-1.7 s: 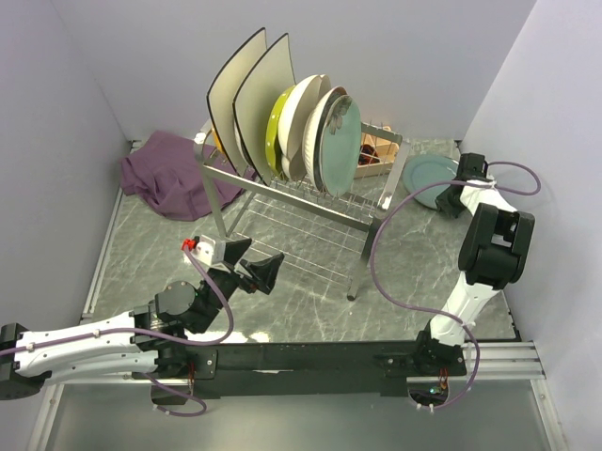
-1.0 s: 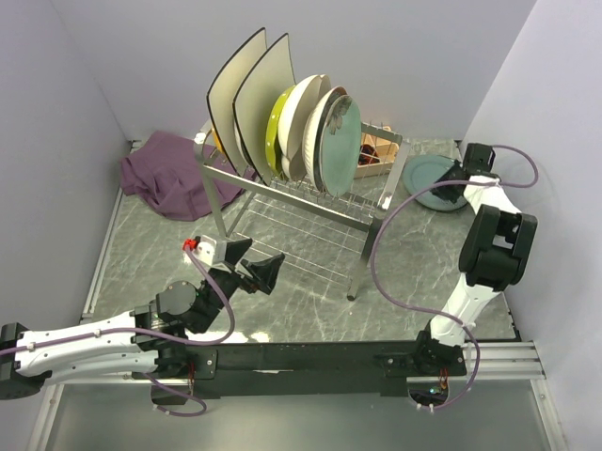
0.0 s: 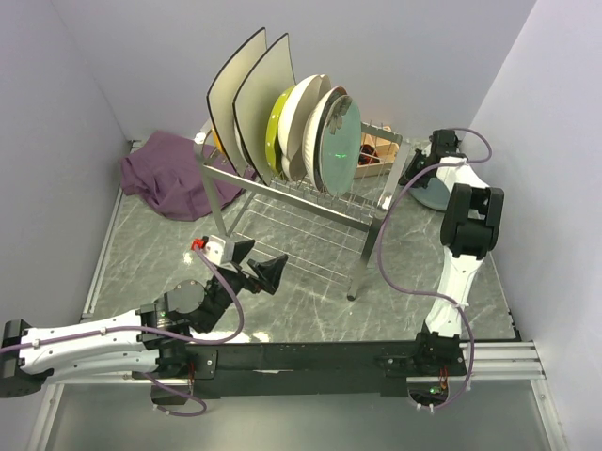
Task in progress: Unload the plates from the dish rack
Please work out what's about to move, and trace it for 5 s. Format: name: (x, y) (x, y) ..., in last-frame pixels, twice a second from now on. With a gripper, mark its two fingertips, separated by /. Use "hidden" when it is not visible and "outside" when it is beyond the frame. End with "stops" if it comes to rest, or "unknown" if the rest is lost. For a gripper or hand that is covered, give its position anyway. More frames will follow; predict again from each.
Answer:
robot's left gripper: (255, 241)/(286, 254) (255, 241)/(287, 254) (255, 240)/(286, 253) (253, 240)/(284, 252) (248, 238)/(279, 249) (239, 224)/(270, 233) (239, 184)/(280, 189) (246, 157)/(284, 166) (247, 185)/(284, 198) (246, 236)/(279, 246) (237, 242)/(269, 249)
robot's right gripper: (399, 182)/(401, 183) (395, 181)/(397, 182) (406, 143)/(412, 147) (414, 107)/(445, 125) (420, 198)/(451, 212) (399, 235)/(426, 248) (398, 236)/(424, 250) (386, 240)/(411, 248) (400, 230)/(425, 237) (408, 152)/(432, 158) (336, 141)/(364, 140)

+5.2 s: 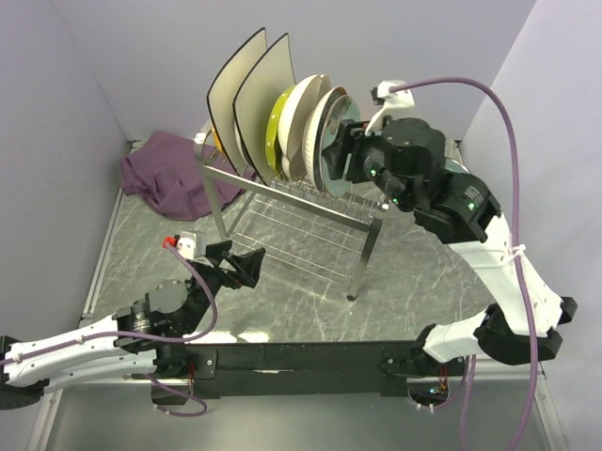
mint green plate with flower: (340, 146) (340, 146) (340, 146) (340, 146) (344, 146) (352, 147) (353, 147) (354, 147) (355, 147) (368, 138) (382, 129)
robot's right gripper: (324, 149)/(352, 146) (322, 153)/(349, 150) (322, 155)/(348, 152) (313, 159)/(337, 157) (323, 158)/(339, 159) (331, 155)/(345, 157) (325, 153)/(338, 155) (333, 154)/(346, 157) (333, 153)/(341, 155) (335, 150)/(343, 151) (369, 142)/(376, 144)

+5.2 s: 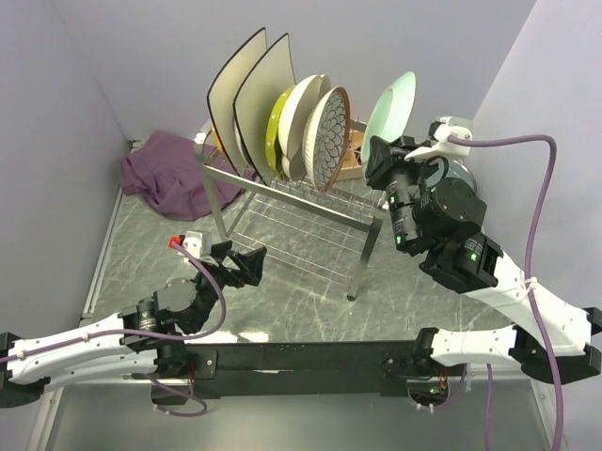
mint green plate with flower: (388, 124) (415, 90) (473, 123) (479, 176) (463, 238) (464, 257) (467, 262) stops
robot's right gripper: (374, 135)/(381, 136) (400, 104)/(408, 105) (452, 124)/(460, 128) (447, 168)/(454, 171) (449, 230)/(454, 232) (449, 244)/(454, 246) (445, 247)/(454, 251) (437, 247)/(452, 253) (435, 247)/(455, 257) (429, 235)/(455, 250) (456, 155)/(485, 179)

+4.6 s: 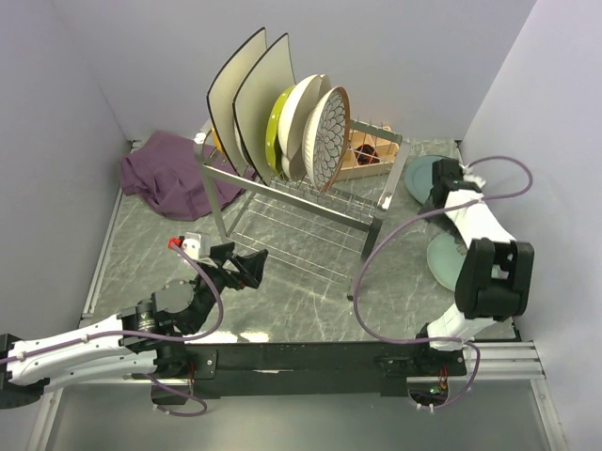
petal-patterned plate with brown rim: (327, 138) (327, 138) (327, 138) (327, 138) (327, 138) (327, 138) (331, 136) (324, 127) (385, 83) (369, 135) (335, 171)
robot's left gripper: (236, 243)/(266, 249) (236, 243)/(267, 249) (234, 243)/(265, 249) (235, 243)/(266, 249) (235, 243)/(266, 249) (235, 243)/(266, 249) (235, 243)/(266, 249) (233, 243)/(263, 248) (214, 230)/(234, 235) (210, 232)/(227, 241) (200, 238)/(211, 248)
robot's right gripper: (433, 221)/(458, 237) (462, 145)/(492, 169) (387, 164)/(407, 165) (303, 181)/(323, 173) (301, 164)/(318, 159) (300, 158)/(314, 155) (309, 154)/(310, 154) (308, 153)/(309, 152) (369, 122)/(371, 121) (367, 186)/(368, 184) (350, 217)/(350, 215)

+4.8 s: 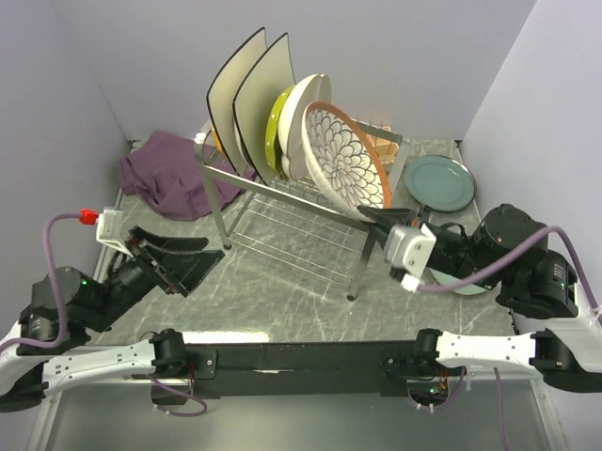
petal-patterned plate with brown rim: (346, 162) (313, 190) (285, 215) (272, 226) (260, 237) (243, 247) (220, 257) (193, 249) (202, 228) (190, 218) (164, 215)
robot's left gripper: (209, 239)/(224, 249) (191, 233)/(195, 243) (216, 222)/(225, 232) (222, 228)/(240, 228) (231, 229)/(232, 228) (214, 248)/(215, 247) (196, 259)/(198, 259) (160, 254)/(162, 254) (172, 231)/(174, 230) (146, 222)/(148, 222) (139, 229)/(140, 228)
robot's right gripper: (355, 208)/(356, 206) (328, 236)/(328, 234) (314, 244)/(313, 243) (299, 250)/(298, 249) (291, 255)/(289, 253) (290, 265)/(282, 255) (297, 276)/(283, 251) (300, 281)/(308, 235) (327, 250)/(356, 197) (319, 230)/(354, 192) (224, 296)/(257, 261)

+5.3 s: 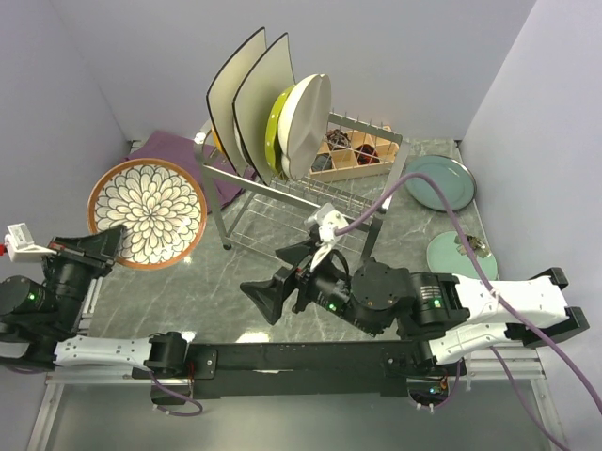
petal-patterned plate with brown rim: (147, 213) (178, 208) (172, 209) (169, 211) (177, 218) (192, 235) (213, 259) (233, 274) (239, 280) (236, 286) (233, 292)
robot's left gripper: (121, 225)/(122, 224) (148, 215)/(149, 214) (141, 217)/(143, 216) (142, 219)/(143, 218) (146, 222)/(158, 217) (164, 231)/(191, 226) (175, 237)/(206, 237) (185, 230)/(223, 233) (188, 209)/(234, 212) (135, 183)/(176, 170) (121, 158)/(163, 137)
robot's right gripper: (240, 283)/(274, 252) (231, 286)/(264, 262) (217, 230)/(236, 231) (204, 226)/(217, 228) (219, 229)/(219, 229) (232, 239)/(233, 239) (254, 260)/(254, 260) (275, 269)/(276, 269) (278, 276)/(278, 276) (273, 282)/(273, 282) (268, 287)/(268, 287)

